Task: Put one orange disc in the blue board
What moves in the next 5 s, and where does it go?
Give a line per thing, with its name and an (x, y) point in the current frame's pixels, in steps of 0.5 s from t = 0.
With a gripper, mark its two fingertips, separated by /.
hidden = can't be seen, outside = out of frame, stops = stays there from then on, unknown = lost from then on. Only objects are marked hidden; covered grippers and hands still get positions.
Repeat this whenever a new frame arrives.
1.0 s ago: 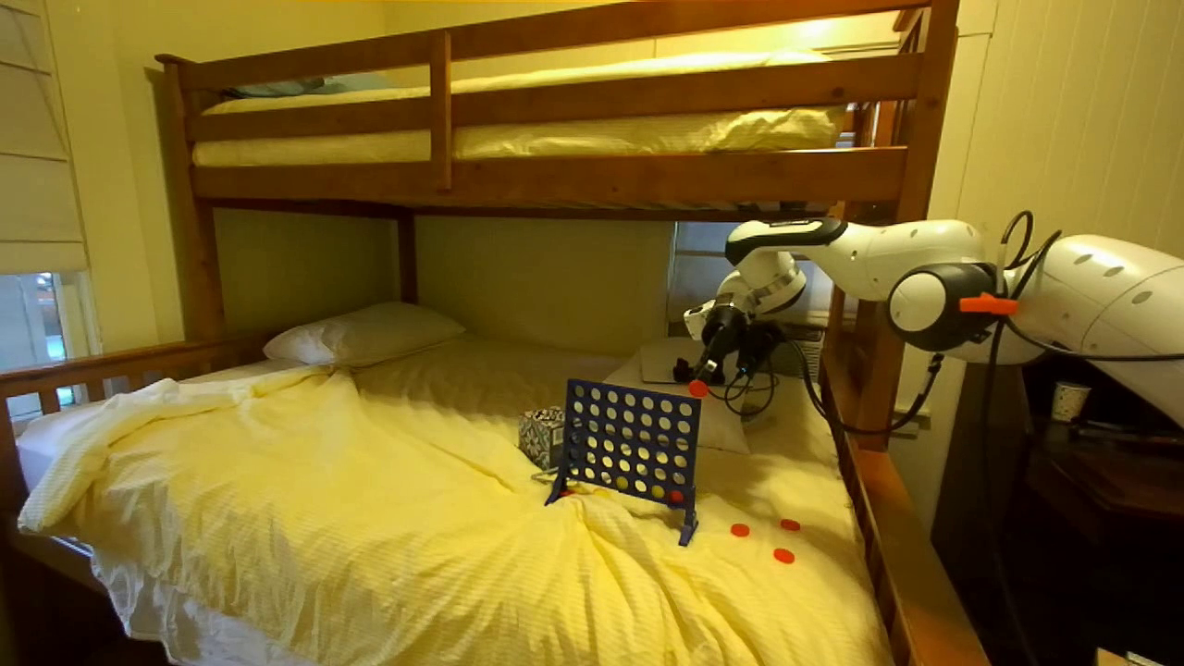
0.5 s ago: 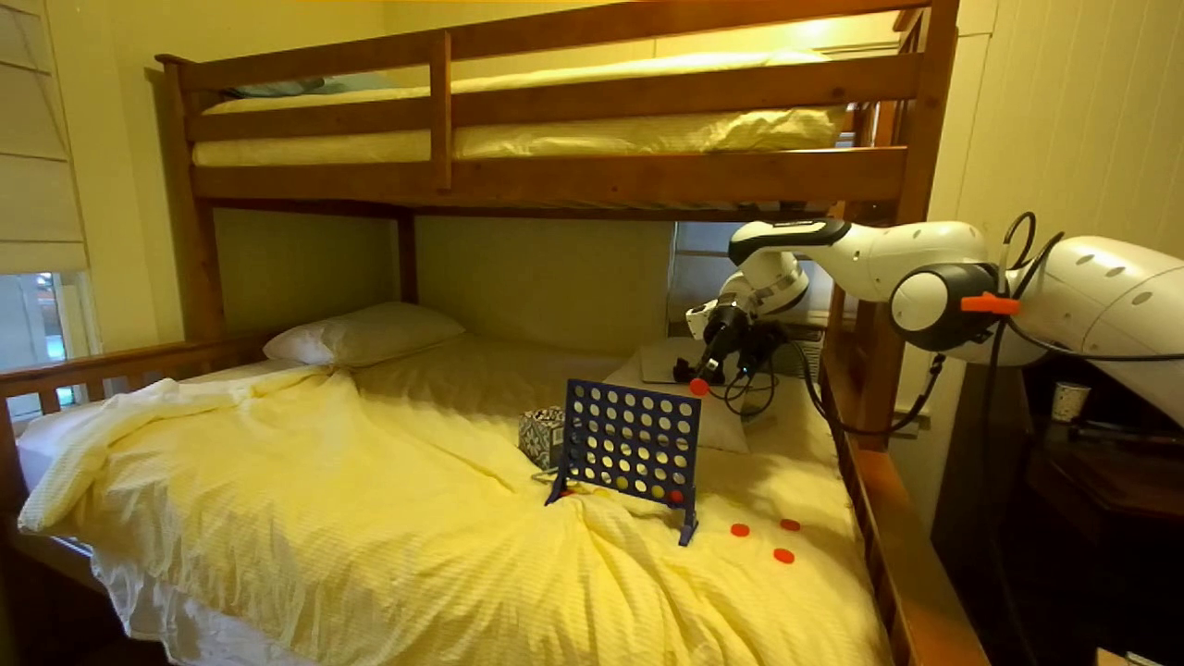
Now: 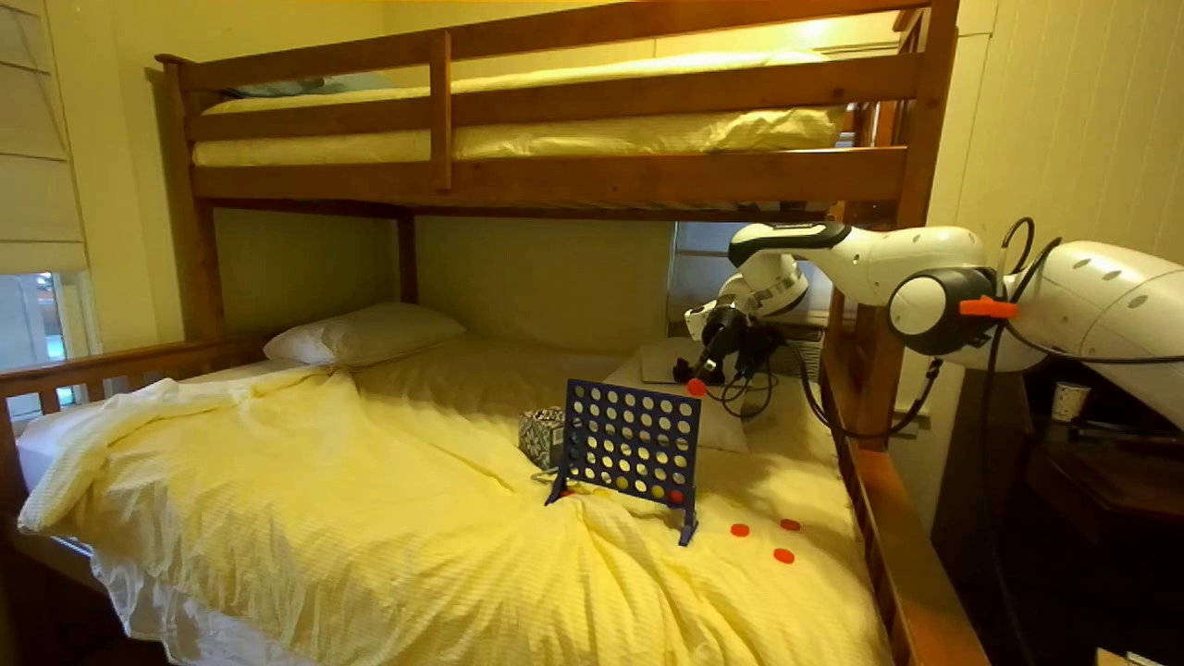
orange disc: (696, 387) (695, 388) (694, 389) (693, 391) (692, 392) (690, 392) (685, 395) (680, 435) (675, 479) stops
gripper: (703, 386)/(704, 385) (703, 386)/(703, 385) (702, 389)/(703, 388) (701, 391)/(702, 390) (700, 392)/(701, 391) (699, 392)/(700, 391) (691, 397)/(692, 396) (689, 396)/(691, 392) (681, 386)/(694, 368) (672, 367)/(685, 339) (650, 346)/(654, 320)

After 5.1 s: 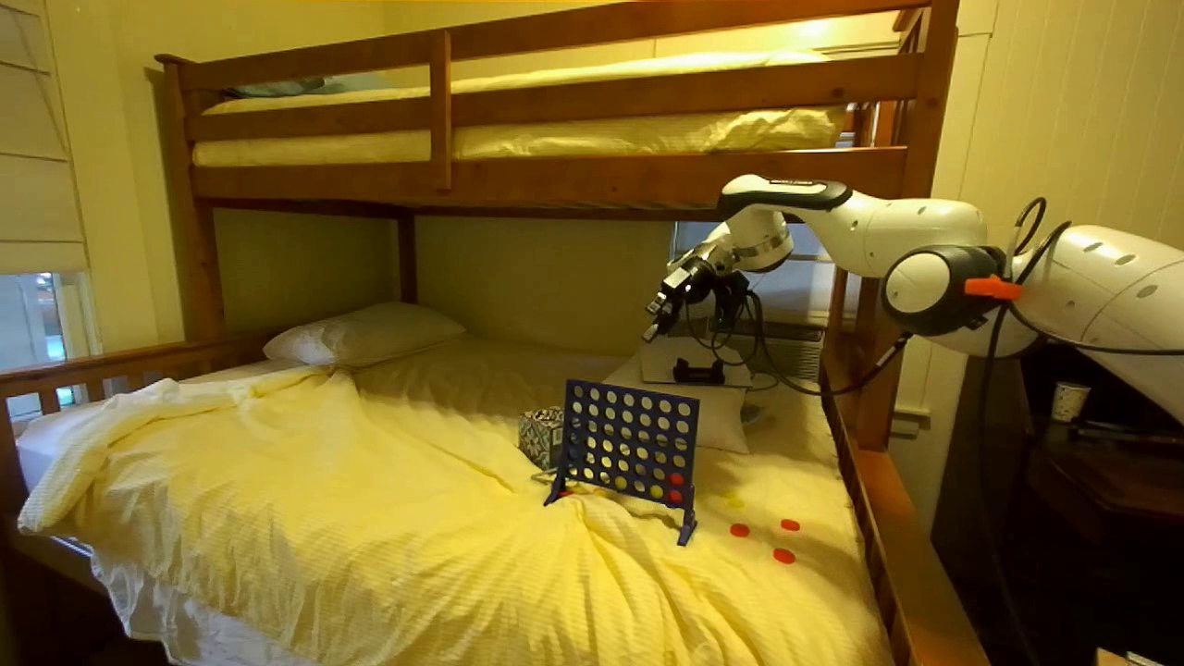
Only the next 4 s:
gripper: (648, 343)/(650, 317) (636, 338)/(625, 316) (629, 335)/(607, 312) (639, 328)/(611, 308) (641, 337)/(611, 318) (647, 348)/(616, 334) (662, 350)/(636, 341) (683, 358)/(660, 349) (711, 374)/(688, 366)

